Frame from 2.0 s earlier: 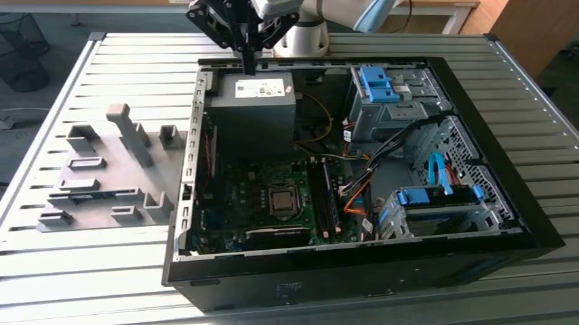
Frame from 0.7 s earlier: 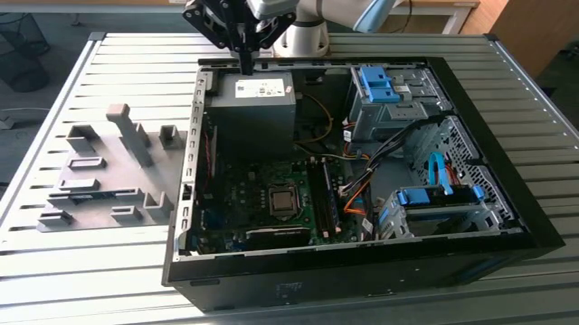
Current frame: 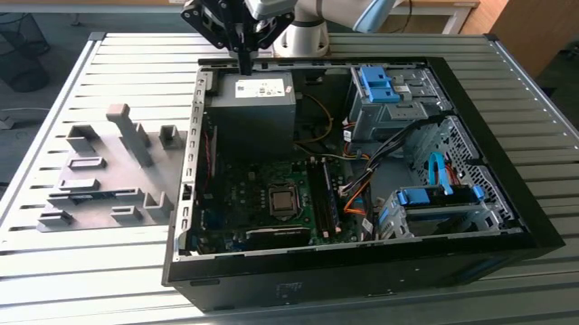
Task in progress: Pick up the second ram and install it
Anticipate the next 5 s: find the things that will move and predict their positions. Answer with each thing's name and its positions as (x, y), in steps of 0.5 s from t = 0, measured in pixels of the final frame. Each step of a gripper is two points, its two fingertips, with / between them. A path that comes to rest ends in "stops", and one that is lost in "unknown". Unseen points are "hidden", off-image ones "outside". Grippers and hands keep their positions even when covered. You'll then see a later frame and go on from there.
gripper: (246, 77)/(246, 77) (246, 77)/(245, 77) (245, 77)/(244, 77) (244, 77)/(243, 77) (243, 77)/(242, 77) (242, 77)/(241, 77) (240, 77)/(240, 77) (239, 77)/(239, 77) (237, 78)/(236, 78) (234, 78)/(234, 78) (232, 78)/(232, 78)

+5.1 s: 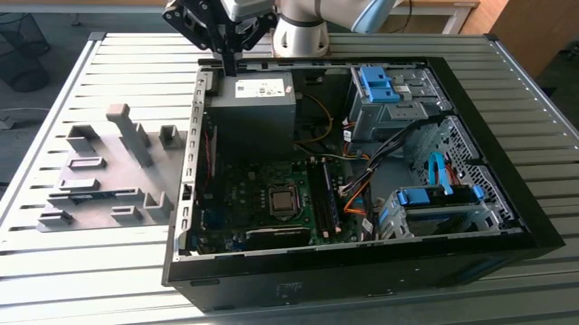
gripper: (232, 78)/(231, 78) (230, 78)/(229, 78) (227, 78)/(227, 78) (225, 78)/(224, 78) (223, 79)/(222, 79) (220, 79)/(219, 79) (217, 79)/(216, 79) (214, 79)/(214, 79) (211, 79)/(211, 79) (208, 79)/(208, 79) (206, 79)/(205, 79)

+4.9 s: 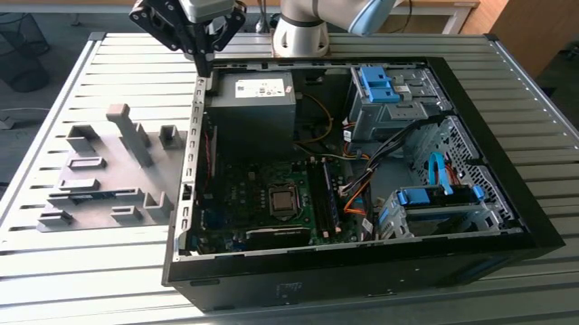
gripper: (206, 79)/(206, 79) (204, 79)/(203, 79) (201, 79)/(201, 79) (199, 79)/(199, 79) (197, 80)/(197, 80) (194, 80)/(194, 80) (192, 80)/(191, 80) (189, 80)/(189, 80) (187, 80)/(186, 80) (184, 81)/(184, 81) (181, 81)/(181, 81)

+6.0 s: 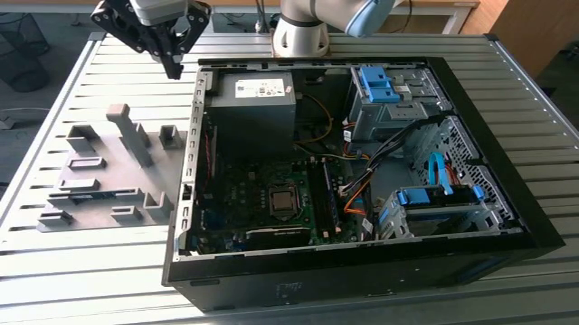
gripper: (176, 81)/(176, 81) (173, 81)/(173, 81) (171, 81)/(171, 81) (168, 82)/(168, 82) (166, 82)/(165, 82) (163, 82)/(163, 82) (160, 82)/(160, 82) (157, 83)/(157, 83) (154, 83)/(154, 83) (152, 83)/(151, 83) (149, 83)/(148, 83)

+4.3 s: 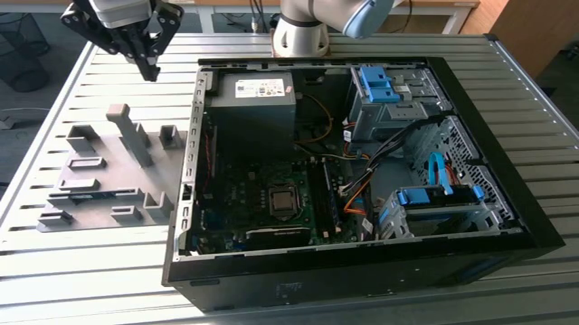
gripper: (153, 83)/(152, 83) (150, 83)/(149, 83) (147, 84)/(146, 84) (144, 84)/(144, 84) (141, 84)/(141, 84) (138, 85)/(138, 85) (136, 85)/(135, 85) (132, 85)/(132, 85) (128, 86)/(128, 86) (124, 86)/(123, 86) (118, 86)/(117, 86)

